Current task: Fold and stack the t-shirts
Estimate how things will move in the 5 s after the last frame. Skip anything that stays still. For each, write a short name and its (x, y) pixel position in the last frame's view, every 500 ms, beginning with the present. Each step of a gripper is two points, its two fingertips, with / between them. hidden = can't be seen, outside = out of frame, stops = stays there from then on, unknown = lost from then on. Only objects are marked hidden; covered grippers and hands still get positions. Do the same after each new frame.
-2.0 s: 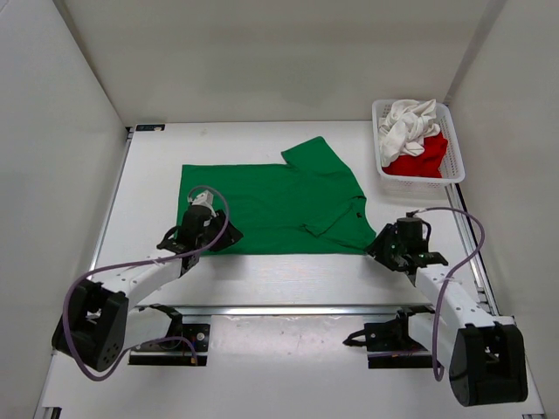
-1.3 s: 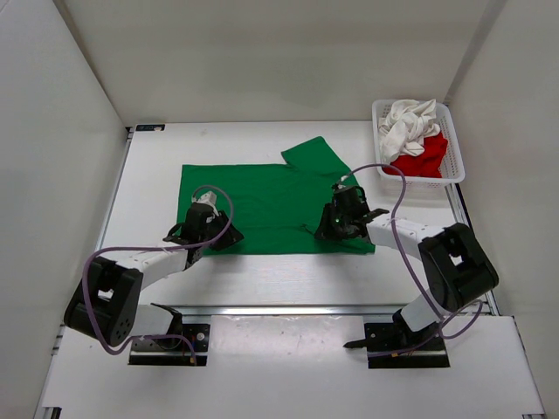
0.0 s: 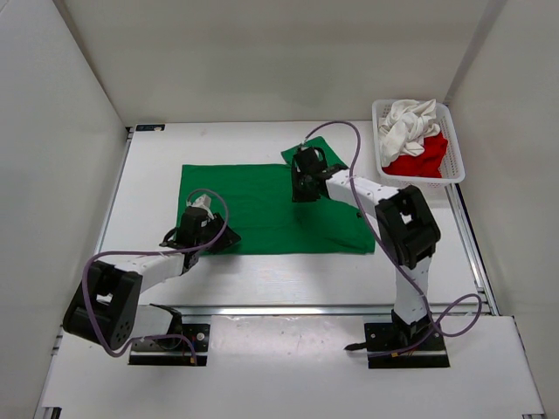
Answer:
green t-shirt: (278, 205) (278, 205) (278, 205) (278, 206) (278, 208) (278, 217) (279, 229) stops
robot's left gripper: (235, 240)/(240, 237) (226, 237)/(230, 235) (184, 244)/(186, 242) (188, 237)/(189, 236) (232, 245)/(232, 245) (229, 260)/(229, 260) (222, 236)/(226, 234) (188, 177)/(193, 174) (183, 182)/(191, 178) (186, 181)/(189, 179) (190, 180)/(190, 180)
robot's right gripper: (294, 200)/(300, 200) (306, 236)/(308, 236) (308, 238)/(309, 238) (313, 243)/(315, 243) (298, 243)/(300, 243) (295, 260)/(297, 260) (307, 248)/(311, 247) (308, 233)/(310, 233) (302, 242)/(303, 242) (299, 231)/(300, 231) (318, 178)/(326, 180)

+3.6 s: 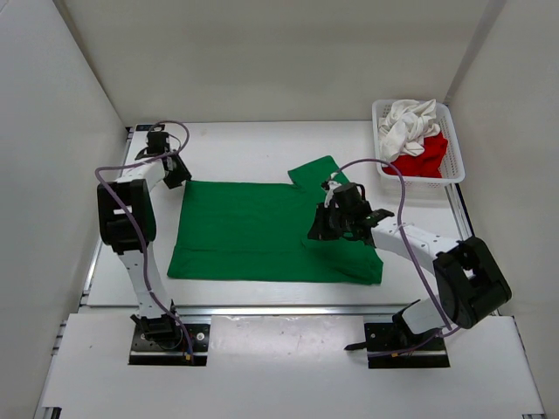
green t-shirt: (279, 229) (279, 229) (279, 229) (279, 229) (279, 229) (279, 229) (279, 229) (279, 231) (278, 238) (277, 244) (277, 247)
robot's left gripper: (182, 183)/(189, 179) (184, 182)/(191, 179) (186, 180)/(190, 179) (190, 181)/(190, 181) (194, 181)/(194, 181) (194, 181)/(194, 181) (194, 182)/(194, 182) (188, 181)/(188, 181) (180, 190)/(180, 190) (174, 206)/(174, 206) (162, 211)/(164, 208)
robot's right gripper: (307, 236)/(309, 236) (302, 242)/(303, 241) (300, 224)/(302, 223) (324, 170)/(332, 172) (324, 151)/(332, 152) (327, 157)/(333, 158) (329, 160)/(331, 160) (337, 183)/(339, 183) (355, 216)/(357, 216) (361, 243)/(364, 243) (366, 257)/(373, 257)

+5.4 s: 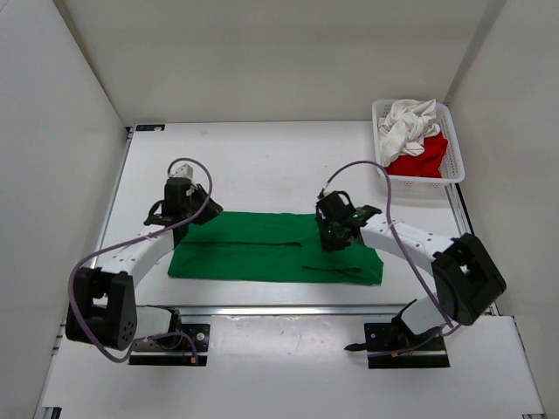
green t-shirt: (277, 247) (276, 245) (275, 244) (261, 213) (257, 204) (257, 204) (257, 204) (263, 206) (288, 216) stops
robot's left gripper: (218, 209)/(220, 208) (200, 234)/(200, 233) (225, 205)/(226, 205) (233, 240)/(234, 239) (223, 231)/(226, 230) (223, 230)/(226, 229) (230, 231)/(233, 230) (229, 231)/(232, 229) (237, 247)/(243, 246) (233, 273)/(244, 274) (237, 281)/(249, 282)
robot's right gripper: (323, 249)/(325, 249) (331, 254)/(336, 254) (327, 222)/(329, 223) (281, 153)/(285, 154) (236, 168)/(238, 167) (294, 218)/(309, 215) (266, 244)/(277, 245) (256, 240)/(257, 240) (320, 235)/(327, 239) (321, 285)/(329, 288) (317, 293)/(323, 295)

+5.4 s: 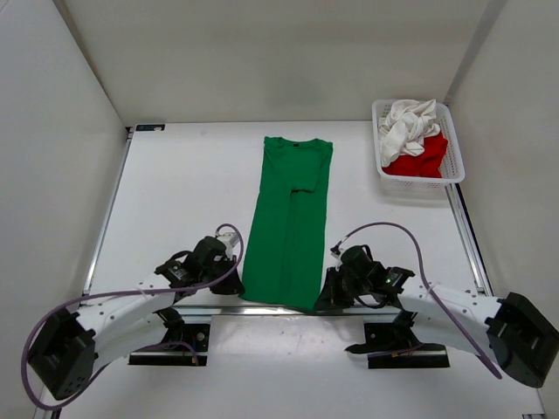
green t-shirt: (289, 223) (292, 208) (295, 196) (295, 193) (295, 193) (295, 193) (297, 189) (297, 190) (297, 190) (296, 191) (290, 205)
robot's left gripper: (243, 289)/(243, 289) (251, 245)/(251, 245) (261, 192)/(261, 192) (259, 193)/(264, 190) (273, 220)/(277, 219) (264, 236)/(267, 235) (271, 213)/(275, 211) (264, 228)/(267, 226) (255, 228)/(261, 226) (259, 233)/(260, 233) (250, 257)/(250, 257)
robot's right gripper: (315, 307)/(316, 307) (331, 248)/(333, 249) (333, 198)/(335, 199) (327, 195)/(331, 197) (311, 206)/(313, 206) (298, 193)/(299, 193) (311, 192)/(313, 193) (323, 235)/(324, 236) (330, 238)/(338, 241) (326, 239)/(329, 240) (322, 259)/(323, 260)

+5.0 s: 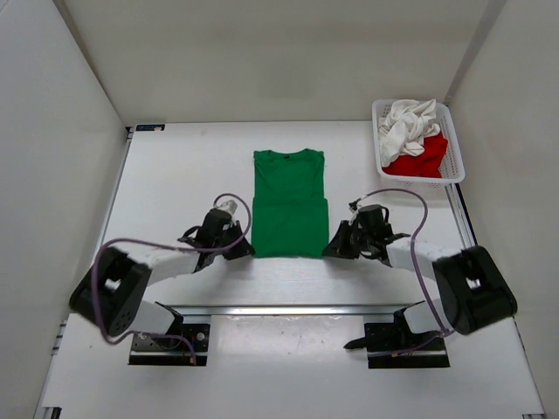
green t-shirt: (290, 204) (286, 222) (287, 214) (289, 203) (288, 197) (283, 203) (287, 201) (269, 187) (179, 158) (158, 146) (157, 145)
robot's left gripper: (254, 249)/(254, 249) (239, 260)/(239, 260) (255, 172)/(255, 172) (248, 171)/(252, 168) (267, 213)/(269, 211) (246, 225)/(258, 218) (240, 212)/(258, 203) (268, 182)/(268, 182) (152, 180)/(152, 180) (149, 163)/(149, 163) (146, 174)/(147, 153)
robot's right gripper: (323, 252)/(325, 253) (322, 268)/(324, 269) (330, 181)/(331, 182) (320, 162)/(331, 167) (315, 215)/(317, 215) (317, 218)/(319, 219) (308, 205)/(318, 208) (318, 210)/(327, 214) (309, 218)/(318, 221) (301, 229)/(310, 231) (299, 229)/(313, 233)

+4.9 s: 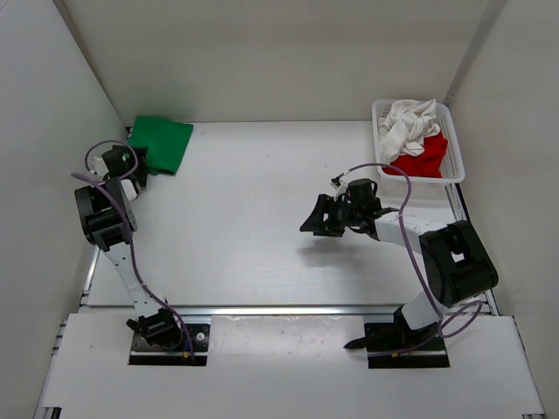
white t-shirt: (406, 127) (406, 127) (406, 127) (405, 128) (404, 128) (404, 97) (341, 157) (310, 244) stops
robot's left gripper: (146, 170)/(146, 149) (163, 179)/(165, 169) (271, 232)/(278, 231) (246, 240)/(254, 240) (253, 249)/(261, 248) (261, 235)/(268, 233) (234, 218)/(241, 214) (221, 225)/(229, 221) (228, 233)/(236, 229) stops
robot's right gripper: (300, 229)/(313, 233) (304, 206)/(308, 207) (405, 136)/(415, 143) (403, 124)/(412, 130) (403, 129)/(405, 130) (416, 49)/(418, 50) (386, 56)/(388, 55) (327, 161)/(333, 167) (287, 247)/(291, 246) (287, 280)/(298, 282) (268, 273)/(278, 277)

